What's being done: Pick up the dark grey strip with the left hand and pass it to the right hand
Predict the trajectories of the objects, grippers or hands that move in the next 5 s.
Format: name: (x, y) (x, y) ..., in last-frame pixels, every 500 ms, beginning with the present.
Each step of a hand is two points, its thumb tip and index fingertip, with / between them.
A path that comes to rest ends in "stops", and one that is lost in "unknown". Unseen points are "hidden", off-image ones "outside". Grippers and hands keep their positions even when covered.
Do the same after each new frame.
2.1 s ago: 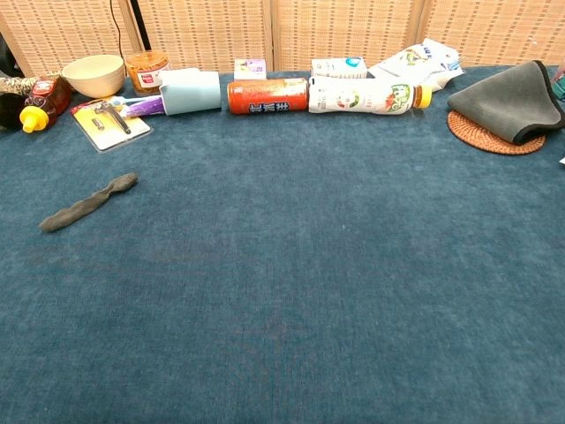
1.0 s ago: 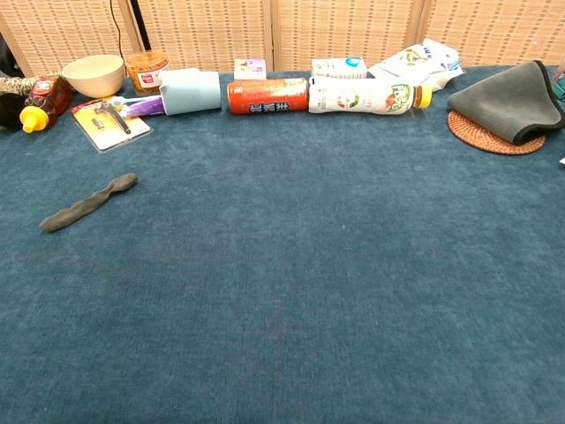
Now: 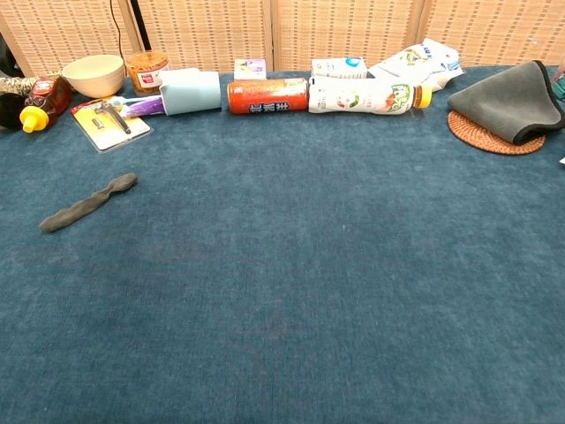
dark grey putty strip: (89, 203) (89, 203) (89, 203) (89, 203) (91, 205) (99, 214) (101, 210) (101, 208) (98, 211) (93, 213) (82, 210)
left robot hand: outside (9, 195)/(19, 176) (34, 208)/(42, 187) (50, 221)/(58, 199) (55, 226)/(63, 205) (59, 232)/(67, 212) (69, 230)/(75, 207) (70, 227)/(76, 206) (68, 226)/(75, 210) (60, 221)/(70, 210) (45, 210)/(57, 205)

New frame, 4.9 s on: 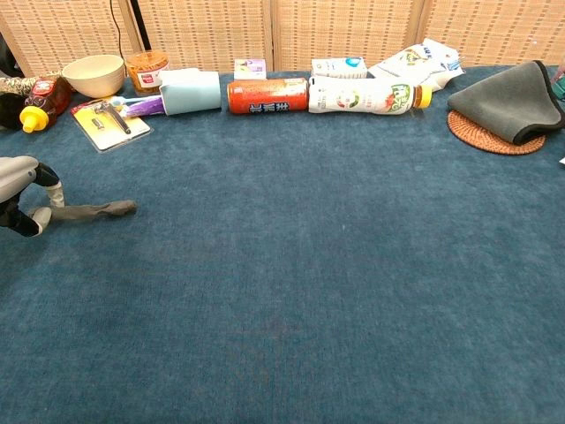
dark grey putty strip: (83, 211) (78, 205) (75, 178) (89, 134) (127, 92) (170, 75) (219, 60) (256, 45) (291, 37) (328, 45) (357, 55)
left robot hand: (47, 212)/(58, 207) (39, 200)/(52, 196) (34, 164)/(47, 163) (44, 111)/(60, 111) (85, 60)/(102, 63) (127, 38)/(144, 42) (176, 20)/(191, 24) (213, 3)/(227, 6) (250, 0)/(264, 1) (291, 1)/(304, 2) (323, 5)/(335, 10)
right robot hand: outside outside outside outside outside outside (563, 123)/(553, 83) (511, 119)/(488, 81) (457, 116)/(439, 83) (415, 116)/(402, 84) (389, 122)/(379, 90)

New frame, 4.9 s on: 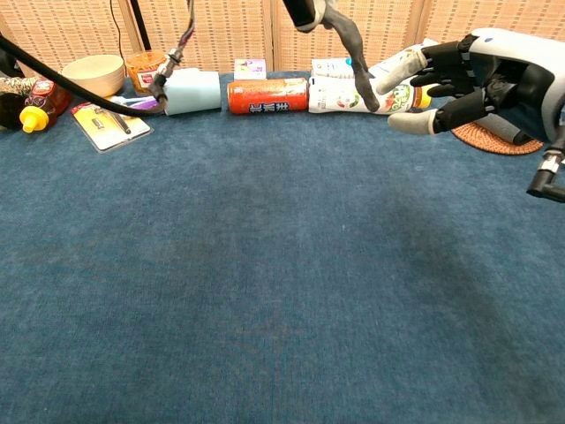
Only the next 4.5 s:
dark grey putty strip: (355, 53) (366, 63) (370, 70) (370, 77) (367, 77) (363, 76) (359, 73) (353, 64) (353, 53) (358, 52)
left robot hand: (320, 4)/(332, 8) (335, 11)/(346, 19) (339, 21)/(350, 27) (340, 28)/(350, 33) (338, 28)/(349, 33) (335, 27)/(347, 32) (328, 17)/(340, 23) (303, 0)/(315, 0) outside outside
right robot hand: (391, 121)/(380, 90) (383, 125)/(375, 92) (376, 123)/(375, 90) (374, 124)/(378, 95) (372, 123)/(378, 100) (372, 124)/(378, 104) (377, 125)/(382, 106) (388, 128)/(392, 111) (405, 130)/(411, 114) (434, 141)/(441, 125)

